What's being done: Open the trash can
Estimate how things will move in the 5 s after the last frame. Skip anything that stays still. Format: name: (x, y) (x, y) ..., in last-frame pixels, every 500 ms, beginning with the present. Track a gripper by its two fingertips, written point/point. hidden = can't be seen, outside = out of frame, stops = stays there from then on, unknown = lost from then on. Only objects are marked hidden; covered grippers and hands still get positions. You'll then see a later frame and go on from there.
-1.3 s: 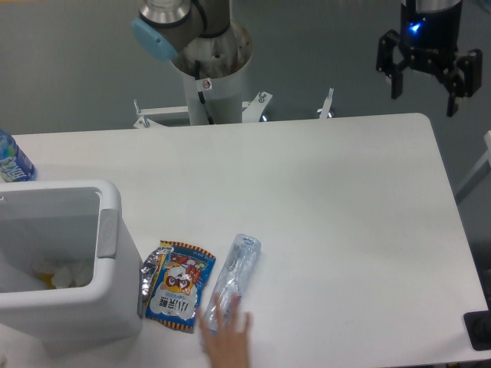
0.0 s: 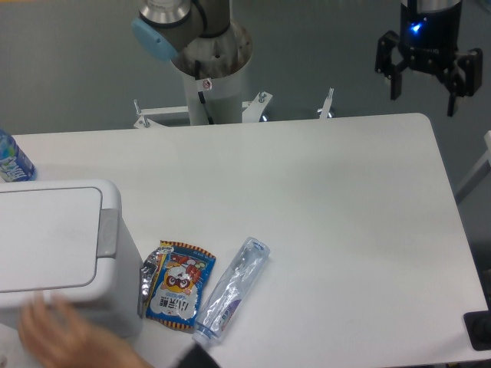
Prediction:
gripper: (454, 111)/(401, 97) (454, 111)/(401, 97) (451, 110)/(397, 96) (400, 135)/(341, 128) (304, 186)/(242, 188) (221, 227)/(159, 234) (187, 235)/(124, 240) (175, 239)/(112, 243) (176, 242)/(114, 246) (178, 245)/(116, 249) (178, 248)/(116, 252)

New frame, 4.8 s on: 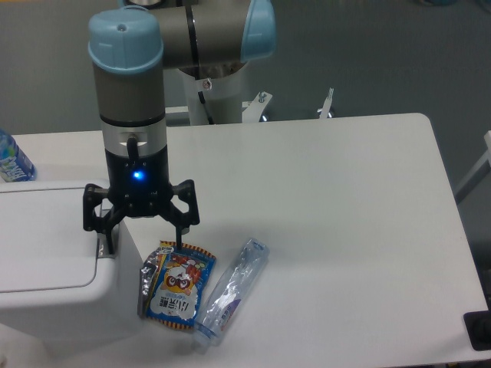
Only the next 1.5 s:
gripper: (178, 246)/(116, 250) (178, 248)/(116, 252) (178, 250)/(117, 254) (189, 247)/(124, 253)

